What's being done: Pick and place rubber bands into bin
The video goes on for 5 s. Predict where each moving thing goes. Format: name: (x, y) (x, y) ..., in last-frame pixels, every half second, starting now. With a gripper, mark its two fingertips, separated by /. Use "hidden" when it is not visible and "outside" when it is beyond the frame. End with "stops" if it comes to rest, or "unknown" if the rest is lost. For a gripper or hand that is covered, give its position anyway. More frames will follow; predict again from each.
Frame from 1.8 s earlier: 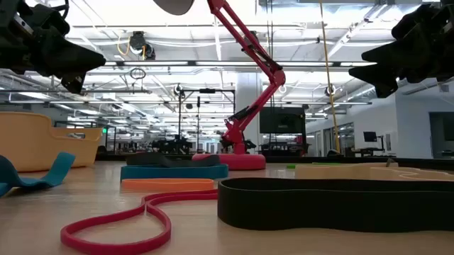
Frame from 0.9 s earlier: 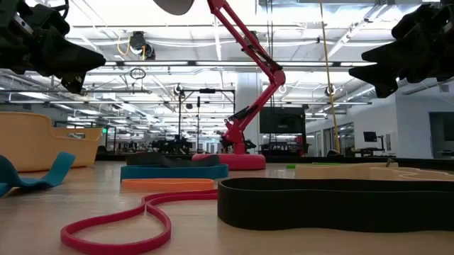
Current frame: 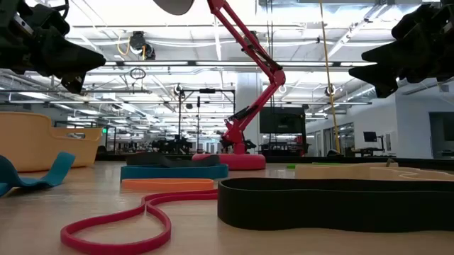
robot's left gripper: (105, 62)/(103, 59) (105, 62)/(103, 59) (105, 62)/(103, 59) (106, 62)/(103, 59) (106, 60)/(104, 57) (108, 61)/(107, 58) (113, 70)/(109, 60) (115, 78)/(113, 66) (131, 97)/(133, 97) (155, 124)/(159, 122) (168, 132)/(172, 131)
robot's right gripper: (362, 62)/(351, 75) (362, 62)/(350, 75) (362, 61)/(350, 74) (362, 62)/(351, 75) (362, 62)/(351, 75) (362, 63)/(351, 75) (362, 63)/(350, 75) (359, 64)/(349, 76) (350, 69)/(346, 79) stops

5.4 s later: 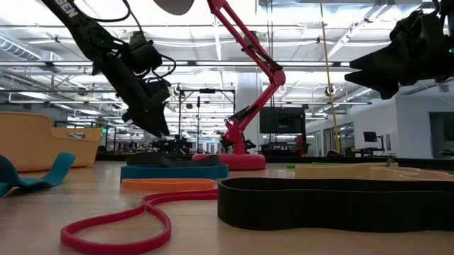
black rubber band: hidden hidden hidden hidden hidden hidden (137, 105) (107, 67) (70, 84) (44, 120) (55, 137)
robot's left gripper: (162, 136)/(169, 134) (158, 136)/(169, 133) (166, 147)/(177, 147) (157, 163)/(168, 164) (161, 163)/(163, 164) (161, 152)/(161, 152) (140, 85)/(140, 85) (112, 34)/(112, 33) (75, 64)/(75, 64) (49, 112)/(50, 112) (47, 132)/(49, 131)

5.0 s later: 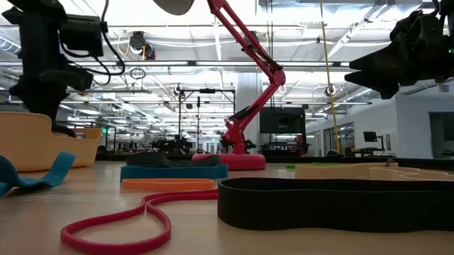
robot's left gripper: (47, 132)/(49, 131) (45, 135)/(47, 135) (47, 135)/(51, 134) (81, 109)/(84, 106) (109, 91)/(109, 81) (101, 82)/(87, 73) (48, 101)/(23, 89) outside outside outside outside

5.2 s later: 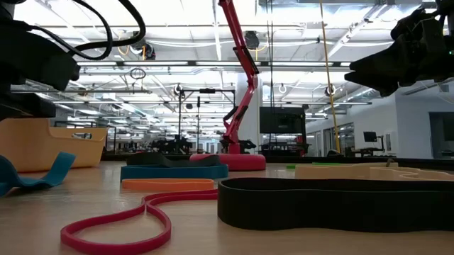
thin tan rubber band: hidden (20, 24) (45, 37) (94, 43) (81, 70) (55, 98) (44, 110) hidden hidden hidden hidden
robot's left gripper: outside outside outside (103, 8)/(103, 8) (87, 60)/(87, 60) (59, 87)/(59, 87) (29, 109)/(29, 109) (45, 117)/(46, 117) (40, 116)/(41, 118) (89, 106)/(83, 101) (82, 88)/(59, 79)

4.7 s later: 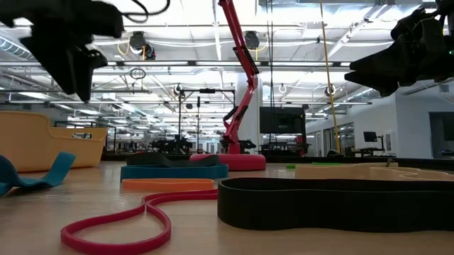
blue rubber band: (33, 176) (33, 176) (33, 176) (33, 176) (33, 176) (35, 178) (39, 175) (59, 121) (79, 54) (81, 46) (60, 86)
robot's left gripper: (88, 100)/(72, 94) (82, 79)/(53, 66) (68, 123)/(36, 115) (83, 124)/(52, 122) (85, 153)/(55, 161) (85, 159)/(70, 163) (76, 158)/(76, 158) (107, 64)/(107, 63) (94, 11)/(94, 11) (97, 24)/(97, 24) (60, 77)/(60, 77)

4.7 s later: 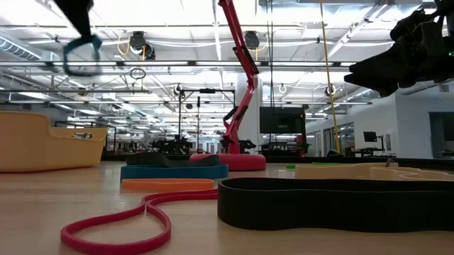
blue rubber band: (82, 55) (45, 107) (41, 129) hidden hidden hidden hidden hidden hidden hidden hidden
robot's left gripper: (90, 44)/(90, 44) (45, 93)/(45, 94) (45, 116)/(44, 116) (61, 114)/(59, 117) (76, 109)/(76, 111) (126, 98)/(129, 94) (148, 102)/(151, 97) (152, 146)/(156, 145) (153, 171)/(157, 172) (153, 173)/(154, 173) (137, 151)/(137, 151)

